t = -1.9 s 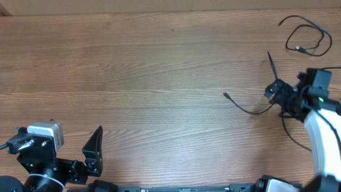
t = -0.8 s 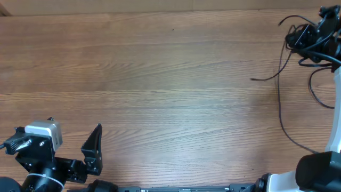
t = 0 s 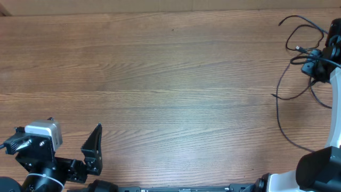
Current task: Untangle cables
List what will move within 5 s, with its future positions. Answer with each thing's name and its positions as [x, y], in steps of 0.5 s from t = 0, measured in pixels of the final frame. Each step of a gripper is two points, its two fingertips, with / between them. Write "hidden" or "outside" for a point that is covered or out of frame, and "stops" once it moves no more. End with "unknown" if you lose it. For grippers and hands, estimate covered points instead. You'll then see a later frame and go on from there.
robot's left gripper: [56, 120]/[100, 126] [56, 121]/[100, 126] [53, 121]/[97, 125] [52, 121]/[97, 125] [52, 121]/[97, 124] [52, 121]/[97, 124] [54, 127]/[98, 130] [41, 127]/[87, 124] [40, 123]/[84, 116] [52, 120]/[92, 112] [61, 109]/[101, 104]
robot's right gripper: [319, 74]/[319, 74] [338, 71]/[338, 71] [335, 71]/[335, 72] [285, 82]/[303, 85] [256, 73]/[281, 74] [202, 57]/[229, 54] [190, 70]/[216, 66] [234, 62]/[272, 58] [292, 107]/[335, 114] [279, 111]/[317, 124] [261, 85]/[294, 98]

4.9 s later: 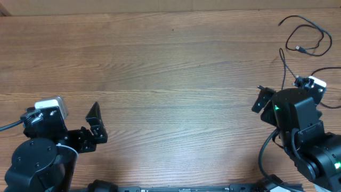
robot's left gripper: [57, 110]/[97, 104] [67, 111]/[106, 108] [68, 123]/[107, 122] [26, 176]/[68, 169] [53, 144]/[87, 132] [59, 151]/[92, 139] [62, 157]/[94, 145] stops
robot's right gripper: [263, 91]/[296, 106] [232, 85]/[266, 83] [229, 80]/[262, 79] [229, 82]/[262, 80] [229, 82]/[262, 80] [229, 82]/[262, 80] [229, 82]/[262, 80] [232, 92]/[264, 90] [232, 93]/[265, 91] [270, 68]/[301, 73] [264, 94]/[285, 97]

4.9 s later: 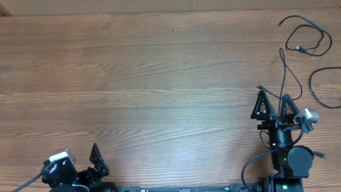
robot's left gripper: [62, 157]/[95, 145] [62, 157]/[95, 145] [62, 157]/[95, 145] [62, 157]/[95, 145] [62, 157]/[95, 145] [57, 143]/[90, 132] [84, 104]/[115, 104] [96, 110]/[125, 112] stops
robot's right gripper: [262, 92]/[284, 95] [268, 99]/[289, 103] [253, 105]/[277, 108] stops

